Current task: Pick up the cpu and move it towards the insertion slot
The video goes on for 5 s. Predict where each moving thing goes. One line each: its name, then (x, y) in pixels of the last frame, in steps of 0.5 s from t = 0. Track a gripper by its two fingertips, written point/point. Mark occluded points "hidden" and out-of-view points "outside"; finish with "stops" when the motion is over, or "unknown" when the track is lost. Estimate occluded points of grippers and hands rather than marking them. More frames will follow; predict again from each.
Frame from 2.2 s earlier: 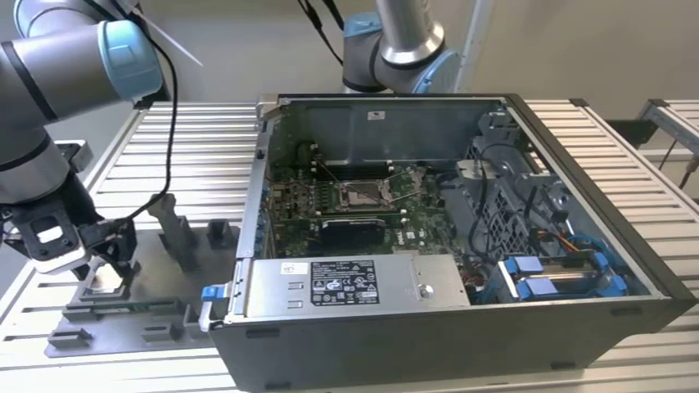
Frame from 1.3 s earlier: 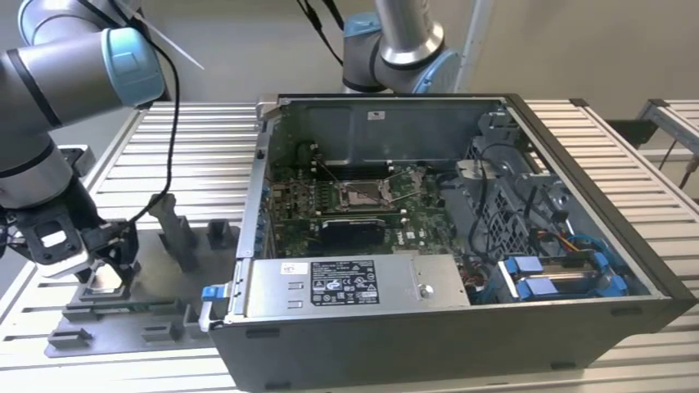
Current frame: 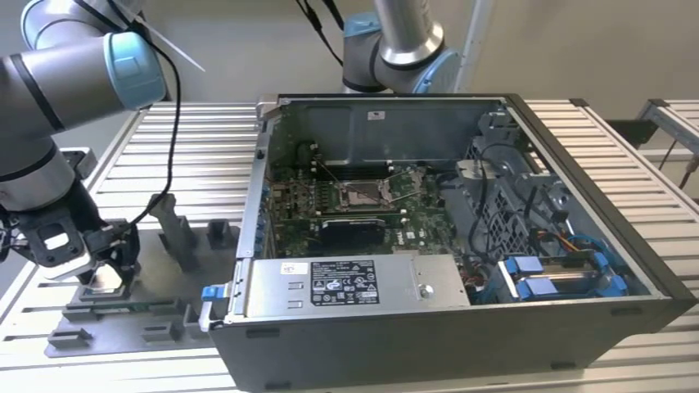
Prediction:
gripper: (127, 268)/(62, 270) (128, 267)/(63, 270) (129, 267)/(64, 269) (129, 267)/(64, 269) (129, 267)/(63, 269) (128, 267)/(63, 269) (128, 267)/(63, 270) (100, 273)/(100, 273) (99, 273)/(99, 273) (98, 271)/(98, 271) (95, 267)/(95, 267)

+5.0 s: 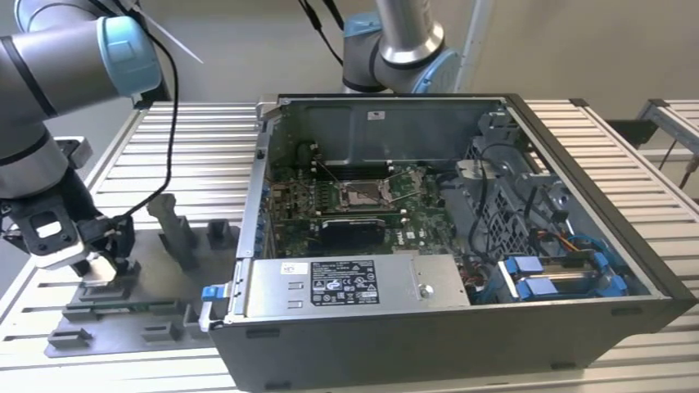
square silver CPU: (99, 272) (96, 268) (93, 263) (89, 259) (86, 255) (82, 251) (79, 246) (75, 241) (71, 237) (67, 233) (63, 228)
gripper: (95, 267)/(95, 267) (92, 263)/(92, 263) (89, 258)/(89, 258) (86, 254)/(86, 254) (83, 250)/(83, 250) (80, 246)/(80, 246) (78, 242)/(78, 242) (75, 238)/(75, 238) (72, 234)/(72, 234) (68, 228)/(68, 228) (64, 223)/(64, 223)

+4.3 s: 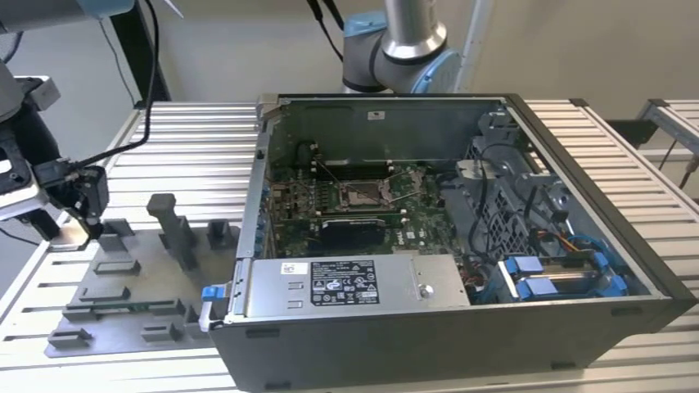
square silver CPU: (69, 235) (65, 230) (61, 225) (56, 219) (51, 214) (47, 209) (42, 203) (36, 196) (31, 192) (26, 184) (22, 179)
gripper: (70, 231)/(70, 231) (66, 225)/(66, 225) (62, 220)/(62, 220) (58, 214)/(58, 214) (54, 208)/(54, 208) (50, 202)/(50, 202) (46, 196)/(46, 196) (43, 191)/(43, 191) (39, 185)/(39, 185) (35, 180)/(35, 180) (31, 174)/(31, 174)

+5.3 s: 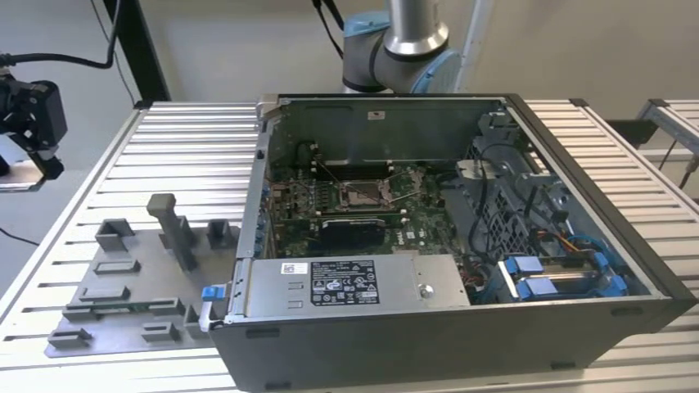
square silver CPU: (19, 176) (19, 175) (21, 174) (24, 174) (35, 174) (49, 174) (61, 173) (73, 172) (84, 172) (96, 171) (107, 171)
gripper: (29, 171)/(29, 171) (28, 169)/(28, 169) (28, 169)/(28, 169) (32, 169)/(32, 169) (44, 169)/(44, 169) (56, 169)/(56, 169) (69, 169)/(69, 169) (81, 169)/(81, 169) (92, 169)/(92, 169) (104, 169)/(104, 169) (113, 169)/(113, 169)

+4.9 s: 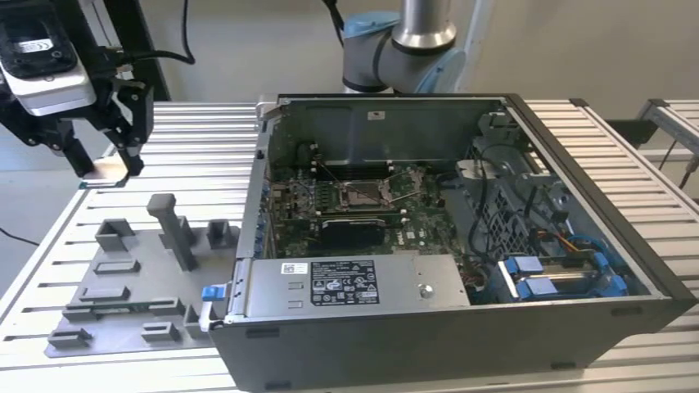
square silver CPU: (105, 171) (114, 171) (122, 170) (131, 170) (140, 169) (149, 169) (157, 169) (166, 168) (175, 168) (186, 168) (196, 167)
gripper: (112, 169)/(112, 169) (120, 169)/(120, 169) (130, 169)/(130, 169) (137, 169)/(137, 169) (145, 169)/(145, 169) (154, 169)/(154, 169) (163, 169)/(163, 169) (171, 169)/(171, 169) (180, 169)/(180, 169) (190, 169)/(190, 169) (200, 169)/(200, 169)

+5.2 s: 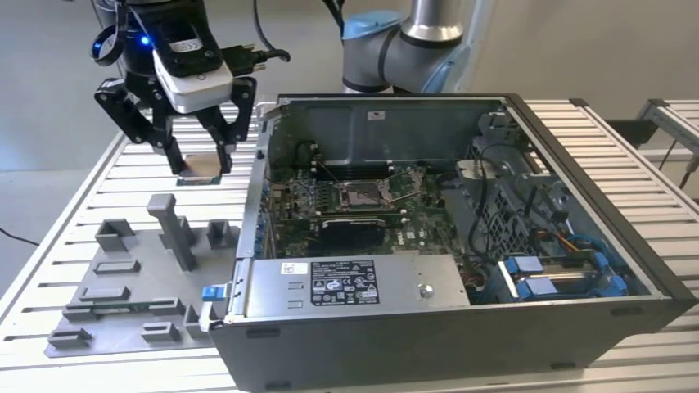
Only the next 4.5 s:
square silver CPU: (200, 167) (214, 167) (228, 167) (242, 166) (255, 166) (268, 166) (280, 165) (293, 165) (305, 164) (315, 164)
gripper: (204, 169)/(204, 169) (211, 169)/(211, 169) (225, 169)/(225, 169) (243, 169)/(243, 169) (258, 169)/(258, 169) (271, 169)/(271, 169) (283, 169)/(283, 169) (295, 169)/(295, 169) (306, 169)/(306, 169) (315, 169)/(315, 169)

